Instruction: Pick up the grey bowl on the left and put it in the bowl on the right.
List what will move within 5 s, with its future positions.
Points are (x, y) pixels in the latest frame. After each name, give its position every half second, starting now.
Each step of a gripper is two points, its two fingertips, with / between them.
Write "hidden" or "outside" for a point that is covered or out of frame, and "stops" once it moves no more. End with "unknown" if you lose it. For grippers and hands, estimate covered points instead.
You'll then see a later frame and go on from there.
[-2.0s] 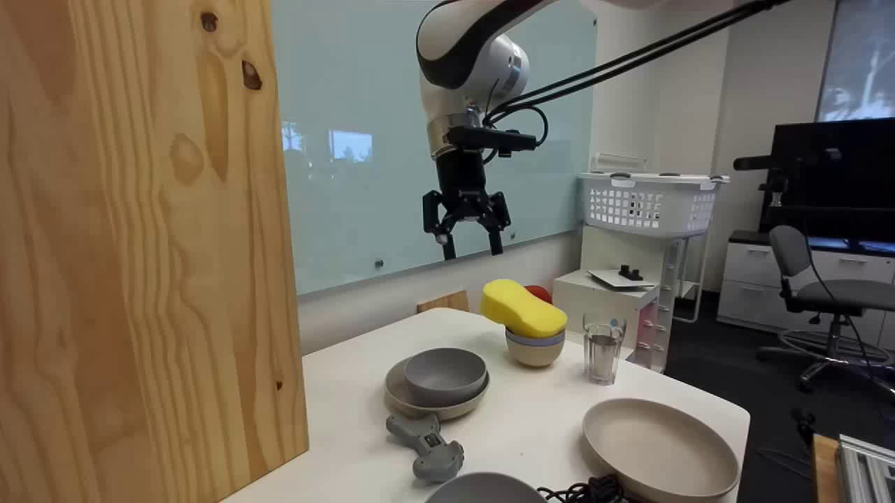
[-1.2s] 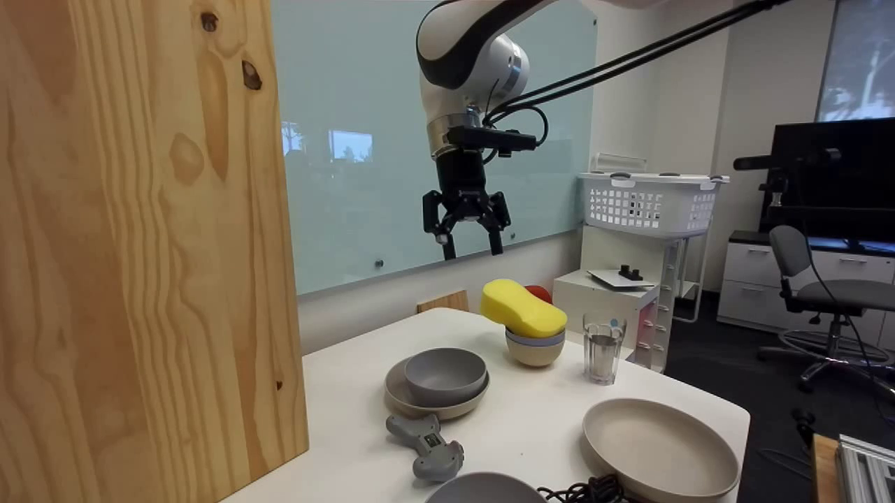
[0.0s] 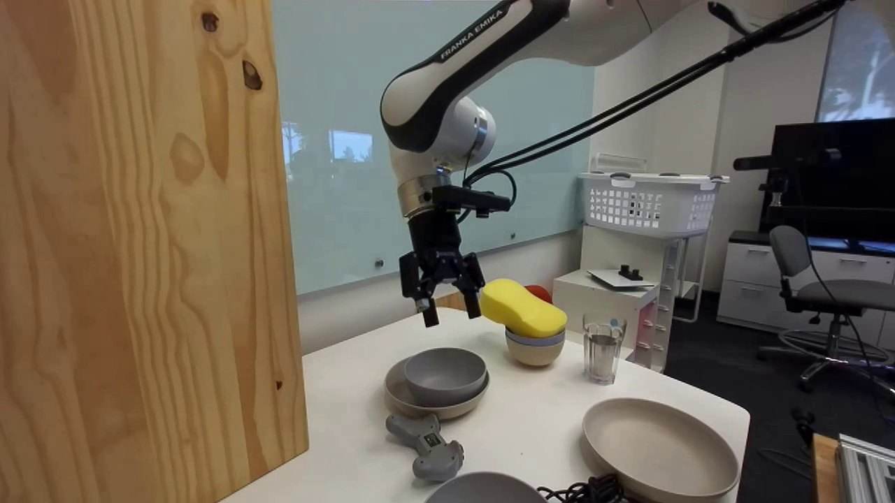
gripper: (475, 315)/(436, 323) (448, 358)/(420, 370) (449, 398)/(439, 421) (449, 390)/(450, 421) (421, 419)/(417, 453) (480, 433)/(493, 461) (506, 426)/(528, 448) (495, 416)/(515, 435) (496, 441)/(512, 459) (484, 441)/(490, 465) (481, 452)/(486, 477)

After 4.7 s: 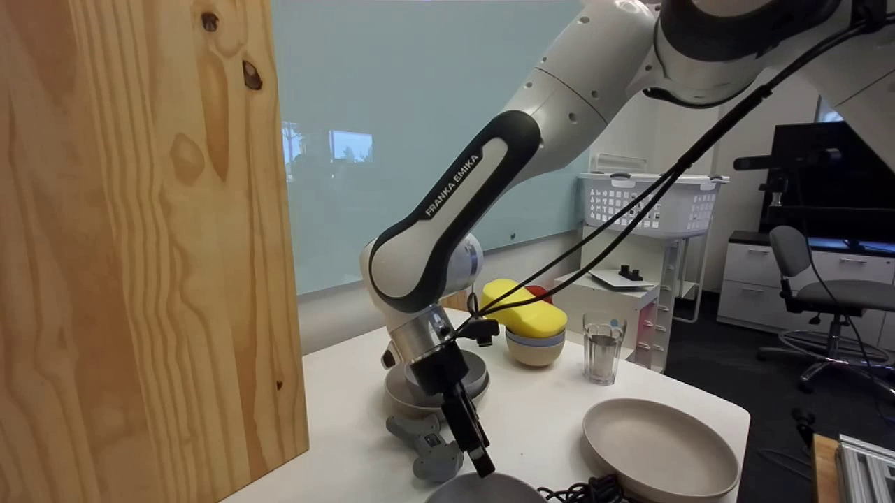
grey bowl: (485, 502) (485, 502) (486, 502) (489, 501) (463, 478) (435, 385) (464, 344) (477, 327) (483, 329) (477, 332) (461, 336)
gripper: (483, 446)/(488, 471) (484, 458)/(489, 484) (495, 475)/(498, 489) (499, 481)/(499, 483) (472, 445)/(472, 446) (457, 355)/(456, 356) (488, 320)/(487, 320) (503, 302)/(502, 303) (505, 304)/(505, 305) (502, 311)/(501, 312) (483, 312)/(482, 313)

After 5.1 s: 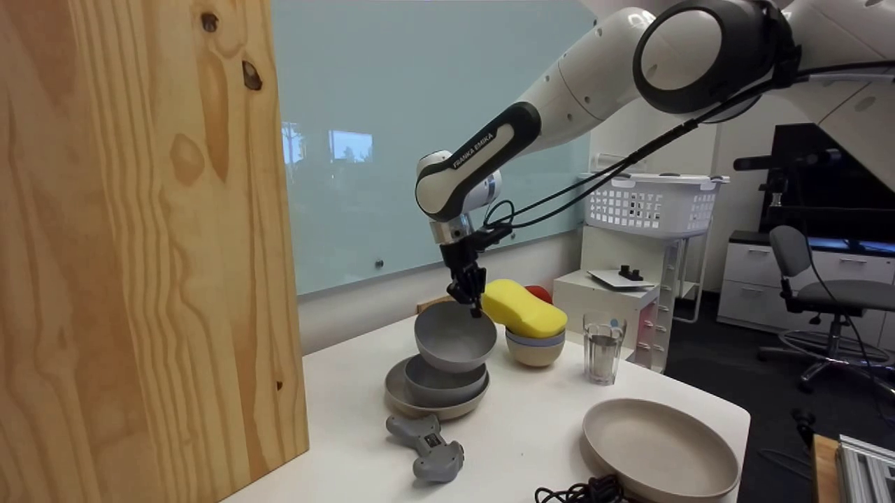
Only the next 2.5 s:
grey bowl: (456, 337) (451, 349) (445, 360) stops
gripper: (479, 315)/(478, 316) (475, 329)/(474, 330) (472, 324)/(462, 335) (463, 302)/(442, 317) (442, 319)/(414, 337) (465, 340)/(432, 369)

